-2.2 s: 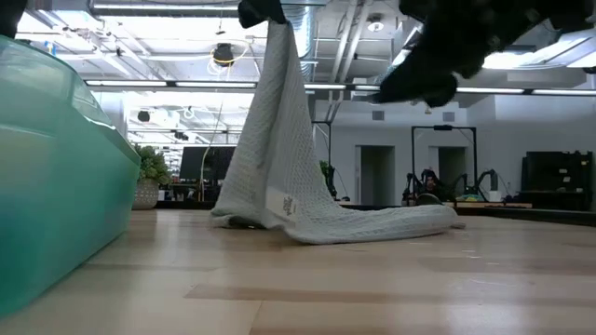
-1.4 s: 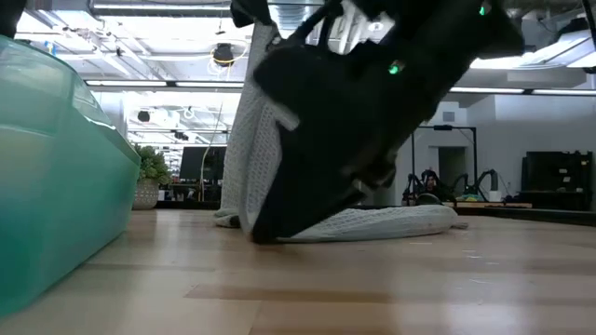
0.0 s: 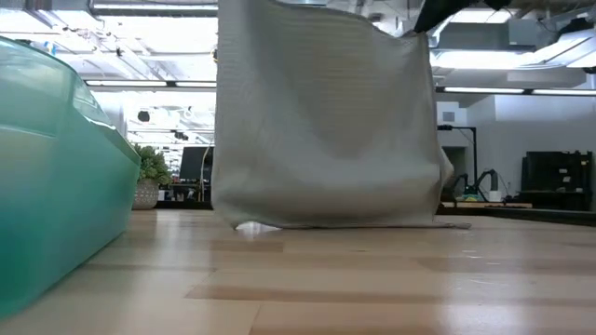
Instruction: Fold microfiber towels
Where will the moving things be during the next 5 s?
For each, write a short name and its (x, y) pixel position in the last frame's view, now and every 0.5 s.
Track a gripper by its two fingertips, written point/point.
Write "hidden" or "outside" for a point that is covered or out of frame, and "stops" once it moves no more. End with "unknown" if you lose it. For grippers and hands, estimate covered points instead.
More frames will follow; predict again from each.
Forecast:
grey microfiber towel: (326, 119) (345, 119) (333, 136) (321, 170) (319, 185) (322, 190) (314, 196) (321, 194) (318, 196) (312, 200) (310, 199)
robot's left gripper: outside (259, 35)/(259, 35) (245, 64)/(245, 64) (187, 112)/(187, 112) (177, 148)/(177, 148) (210, 153)/(210, 153) (211, 156)/(211, 156) (216, 156)/(216, 156) (215, 156)/(215, 156) (229, 153)/(229, 153) (225, 151)/(226, 152)
robot's right gripper: (418, 31)/(418, 31) (422, 36)/(422, 36) (426, 67)/(426, 67) (455, 110)/(455, 110) (455, 147)/(455, 147) (438, 150)/(438, 150) (429, 180)/(429, 180) (437, 161)/(437, 161) (455, 169)/(455, 169) (441, 187)/(441, 187) (433, 179)/(433, 179)

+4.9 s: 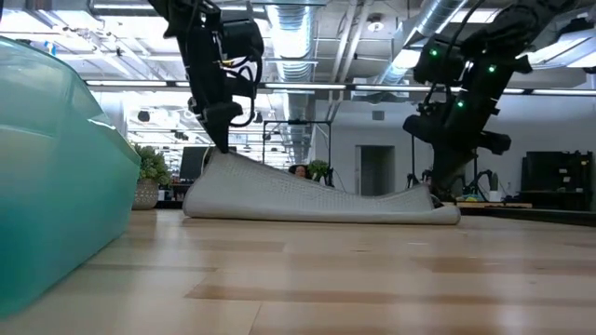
grey microfiber towel: (310, 198) (312, 200) (314, 200) (317, 205) (320, 210) stops
robot's left gripper: (225, 151)/(226, 152) (234, 151)/(235, 152) (235, 151)/(236, 151) (234, 152)/(235, 152) (238, 145)/(243, 145) (240, 164)/(240, 163) (210, 200)/(211, 200) (214, 198)/(215, 198) (214, 198)/(215, 198) (246, 147)/(246, 147) (239, 193)/(239, 193)
robot's right gripper: (436, 183)/(436, 183) (436, 180)/(436, 180) (431, 177)/(432, 177) (429, 177)/(433, 177) (422, 178)/(428, 179) (445, 200)/(450, 202) (465, 217)/(470, 218) (425, 177)/(429, 179) (445, 224)/(447, 225) (420, 177)/(421, 178) (423, 212)/(425, 213)

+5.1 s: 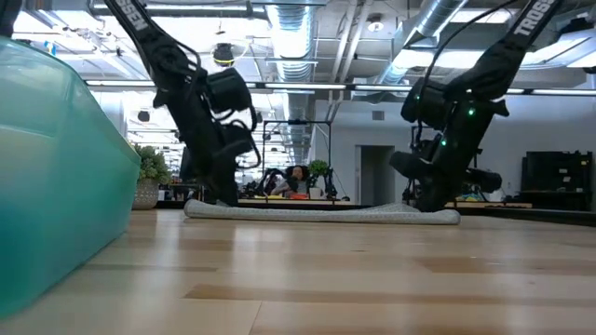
robot's left gripper: (236, 203)/(237, 203) (243, 191)/(243, 190) (238, 209)/(239, 209) (245, 167)/(245, 166) (212, 152)/(212, 152) (197, 180)/(197, 180) (204, 176)/(204, 176) (199, 212)/(199, 212) (193, 221)/(193, 221) (199, 213)/(199, 213) (211, 167)/(211, 167)
robot's right gripper: (425, 217)/(427, 217) (404, 177)/(405, 178) (412, 219)/(413, 219) (401, 162)/(403, 163) (424, 175)/(424, 176) (443, 223)/(444, 223) (438, 223)/(439, 223) (441, 224)/(442, 225) (454, 229)/(455, 230) (454, 202)/(455, 202) (451, 171)/(450, 172)

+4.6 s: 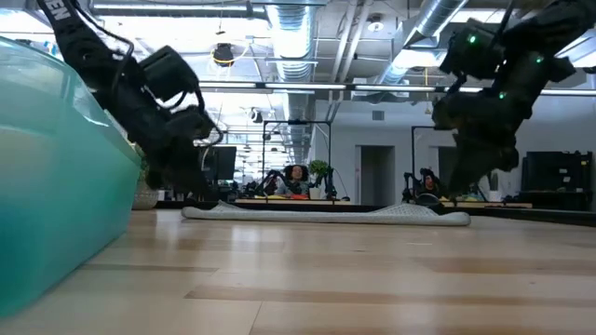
grey microfiber towel: (326, 215) (326, 215) (326, 215) (326, 215) (330, 216) (332, 210) (332, 203) (331, 198) (328, 201) (328, 205) (333, 209)
robot's left gripper: (208, 200)/(208, 200) (205, 171)/(205, 171) (202, 194)/(193, 197) (193, 220)/(184, 225) (191, 221)/(190, 222) (200, 200)/(200, 200) (215, 183)/(215, 183) (226, 176)/(226, 176) (228, 174)/(228, 174) (230, 178)/(231, 178) (251, 164)/(254, 161)
robot's right gripper: (453, 192)/(454, 193) (455, 171)/(452, 173) (458, 206)/(448, 200) (468, 233)/(460, 227) (468, 226)/(467, 226) (464, 192)/(464, 192) (443, 179)/(443, 179) (434, 176)/(434, 176) (432, 203)/(433, 203) (434, 205)/(436, 205) (431, 199)/(436, 199)

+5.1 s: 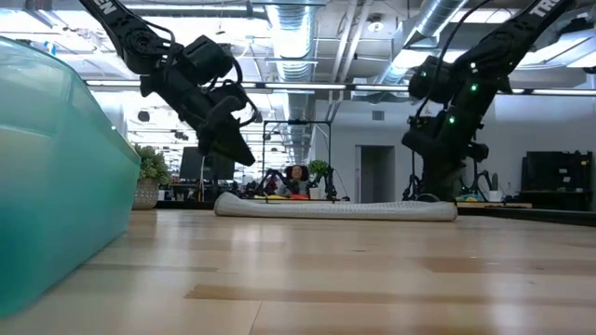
robot's left gripper: (252, 163)/(254, 161) (248, 171)/(248, 171) (232, 226)/(232, 226) (232, 225)/(232, 225) (231, 225)/(231, 225) (231, 224)/(231, 224) (232, 224)/(232, 224) (233, 223)/(233, 223) (237, 221)/(237, 221) (239, 220)/(239, 220) (242, 218)/(242, 218)
robot's right gripper: (426, 192)/(431, 192) (411, 181)/(416, 182) (430, 195)/(436, 196) (447, 217)/(453, 218) (450, 187)/(458, 189) (436, 206)/(459, 209) (439, 224)/(451, 224) (424, 197)/(425, 198) (373, 186)/(375, 187) (340, 178)/(342, 179) (336, 179)/(339, 180)

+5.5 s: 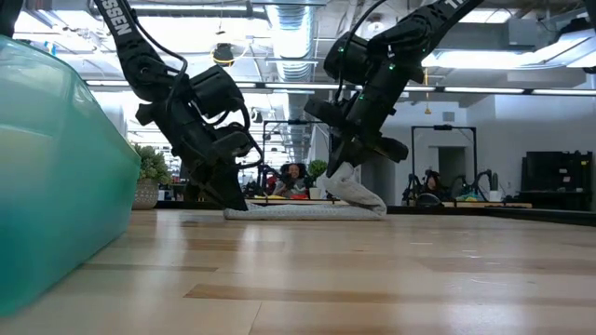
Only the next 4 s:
grey microfiber towel: (322, 204) (320, 206) (317, 208) (314, 209) (311, 210) (308, 210) (307, 210) (307, 204) (296, 195)
robot's left gripper: (243, 218)/(243, 218) (243, 217)/(243, 217) (244, 217)/(244, 217) (244, 216)/(244, 216) (248, 214)/(248, 214) (250, 213)/(250, 213) (250, 213)/(250, 213) (251, 213)/(251, 213) (255, 210)/(255, 210)
robot's right gripper: (329, 175)/(336, 178) (324, 173)/(339, 180) (325, 163)/(339, 170) (329, 199)/(340, 199) (311, 186)/(322, 189) (356, 171)/(373, 174) (356, 208)/(377, 210) (364, 202)/(366, 203) (324, 161)/(327, 162)

